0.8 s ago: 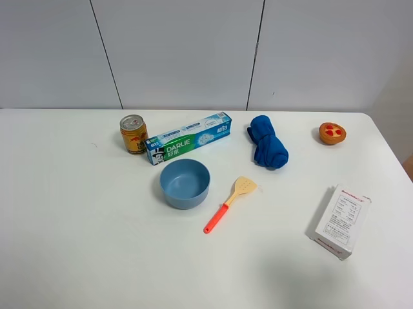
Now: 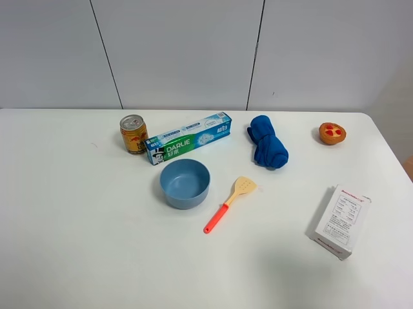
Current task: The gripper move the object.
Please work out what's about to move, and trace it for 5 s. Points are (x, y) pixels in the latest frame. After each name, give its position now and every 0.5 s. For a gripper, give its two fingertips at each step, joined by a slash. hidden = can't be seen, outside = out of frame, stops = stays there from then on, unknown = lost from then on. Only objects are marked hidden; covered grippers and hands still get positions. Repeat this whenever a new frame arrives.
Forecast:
rolled blue cloth: (268, 142) (268, 142) (268, 142) (268, 142) (267, 142) (259, 122) (233, 98) (161, 122) (133, 139) (135, 160) (139, 181)
black robot gripper: outside outside (314, 106)/(359, 107) (277, 127)/(316, 127) (255, 143)/(278, 142) (250, 124)/(267, 122) (223, 100)/(241, 97) (150, 126)/(168, 122) (122, 143)/(140, 138) (124, 165)/(141, 159) (124, 185)/(140, 178)

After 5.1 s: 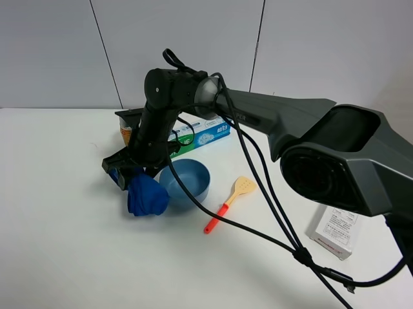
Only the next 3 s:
rolled blue cloth: (140, 186) (143, 194) stops
black robot gripper: (123, 190)/(140, 182) (112, 182)/(152, 169) outside outside outside outside outside

